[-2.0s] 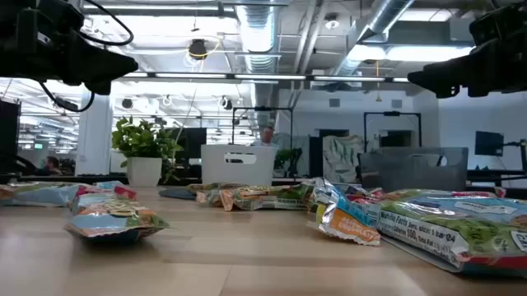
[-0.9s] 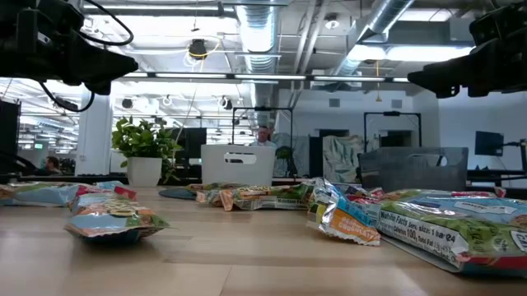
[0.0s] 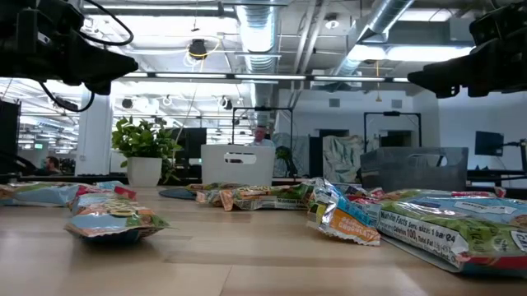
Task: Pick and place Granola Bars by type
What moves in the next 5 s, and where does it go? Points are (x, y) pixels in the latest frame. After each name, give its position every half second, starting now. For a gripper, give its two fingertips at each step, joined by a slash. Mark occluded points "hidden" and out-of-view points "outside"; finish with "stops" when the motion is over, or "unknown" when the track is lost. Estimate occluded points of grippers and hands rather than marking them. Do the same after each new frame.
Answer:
robot's left gripper: (137, 66)/(134, 63) (137, 66)/(134, 63) (139, 49)/(136, 44) (139, 39)/(137, 31) (141, 47)/(139, 39) (141, 51)/(139, 43) outside outside outside outside outside
robot's right gripper: (422, 73)/(407, 80) (422, 73)/(407, 80) (422, 73)/(407, 80) (422, 43)/(407, 63) outside/(417, 18) (420, 11)/(409, 41) outside outside outside/(345, 22) (346, 65)/(362, 90) (413, 119)/(424, 125)

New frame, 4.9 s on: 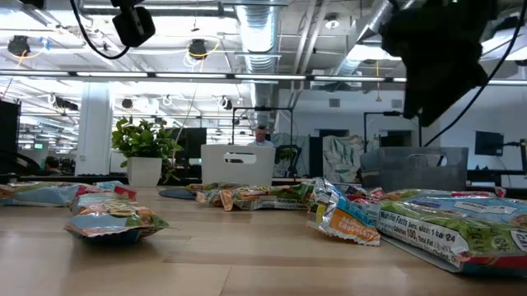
green and blue granola bar with red end: (442, 200) (442, 200) (442, 200) (442, 200) (442, 200) (433, 187) (396, 86) (408, 106) hidden hidden hidden
robot's left gripper: outside outside outside outside outside (172, 1)/outside (172, 11)/(171, 1) (175, 17)/(175, 7) (170, 14)/(169, 4) (124, 43)/(119, 32) (64, 104)/(56, 95)
robot's right gripper: (410, 119)/(424, 126) (433, 160)/(426, 156) (426, 170)/(435, 171) (431, 196)/(437, 192) (445, 212)/(449, 208) (432, 192)/(434, 191) (388, 92)/(392, 95) (407, 113)/(412, 114) (390, 127)/(405, 128) (353, 66)/(358, 79) (355, 42)/(356, 61)

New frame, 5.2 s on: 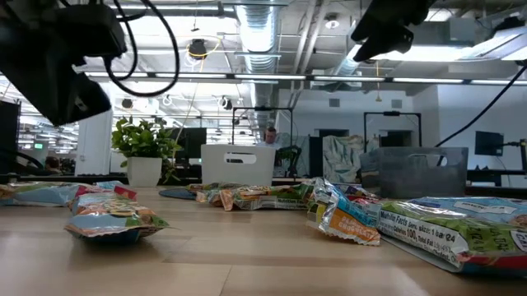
light blue granola bar with red end: (61, 194) (61, 194) (61, 192) (82, 190) (115, 170) (250, 134) (306, 188) stops
robot's left gripper: (66, 123)/(57, 115) (78, 176)/(51, 169) (76, 195)/(49, 193) (90, 192)/(80, 193) (119, 169)/(116, 169) (268, 73)/(268, 70) (247, 110)/(245, 107) (232, 128)/(226, 129) (236, 161)/(228, 164) (232, 180)/(223, 183) (226, 181)/(218, 186)

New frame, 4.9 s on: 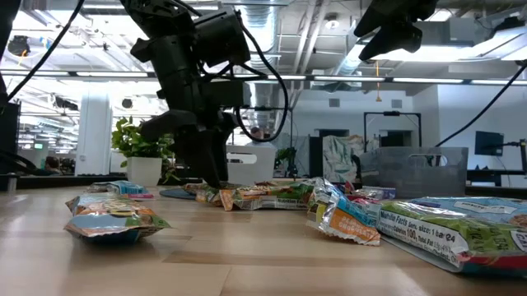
green and orange granola bar: (217, 192) (213, 192) (208, 188) (204, 163) (201, 105) (96, 48) hidden hidden hidden hidden hidden
robot's left gripper: (226, 181)/(218, 186) (219, 185)/(210, 188) (211, 187)/(210, 187) (218, 171)/(218, 171) (218, 100)/(218, 100) (100, 42)/(100, 42) outside outside outside outside (4, 134)/outside
robot's right gripper: (357, 36)/(360, 58) (356, 36)/(360, 57) (356, 36)/(360, 57) (356, 37)/(360, 58) (361, 43)/(363, 62) (354, 51)/(357, 66) (342, 51)/(347, 65) (338, 45)/(343, 60) (338, 44)/(343, 60) (340, 40)/(344, 57) (340, 40)/(345, 58)

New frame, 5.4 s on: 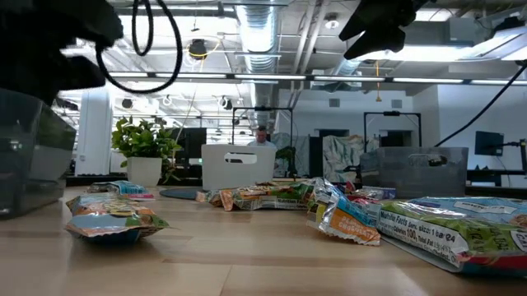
light blue granola bar with red end: (306, 188) (306, 188) (306, 188) (306, 188) (306, 187) (306, 182) (310, 152) (352, 164) (395, 177) (412, 182) (412, 182)
robot's left gripper: (32, 130)/(12, 124) (159, 44)/(156, 38) (175, 35)/(176, 29) (177, 35)/(179, 30) (177, 35)/(180, 30) (177, 36)/(179, 31) (176, 38)/(178, 33) (177, 37)/(180, 34) (179, 41)/(182, 37) (176, 43)/(176, 40) (162, 84)/(153, 81)
robot's right gripper: (341, 39)/(345, 57) (341, 52)/(343, 70) (315, 142)/(321, 150) (308, 175)/(318, 179) (308, 192)/(317, 194) (310, 187)/(311, 187) (314, 132)/(315, 134) (410, 100)/(412, 100) (412, 111)/(416, 111) (399, 132)/(410, 129) (333, 71)/(340, 78)

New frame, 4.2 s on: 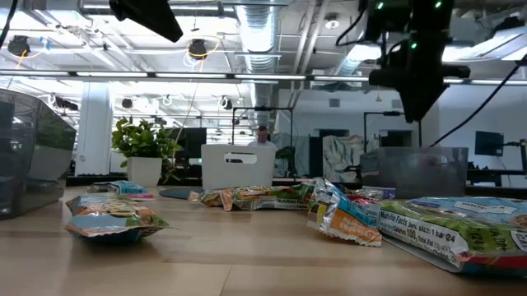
green and blue granola bar: (249, 197) (249, 197) (249, 197) (249, 197) (249, 197) (249, 197) (249, 197) (249, 197) (249, 197) (251, 193) (254, 184)
robot's left gripper: (179, 41)/(182, 37) (161, 58)/(157, 55) (154, 117)/(143, 113) (149, 140)/(137, 136) (188, 108)/(181, 101) (202, 81)/(197, 73) (205, 82)/(201, 75) (239, 85)/(238, 76) (255, 158)/(253, 155) (255, 188)/(254, 187) (248, 204)/(249, 206)
robot's right gripper: (409, 123)/(416, 122) (368, 114)/(379, 114) (334, 57)/(339, 67) (348, 43)/(352, 55) (331, 26)/(331, 43) (330, 113)/(327, 120) (356, 140)/(355, 146) (356, 130)/(353, 138) (369, 126)/(365, 133) stops

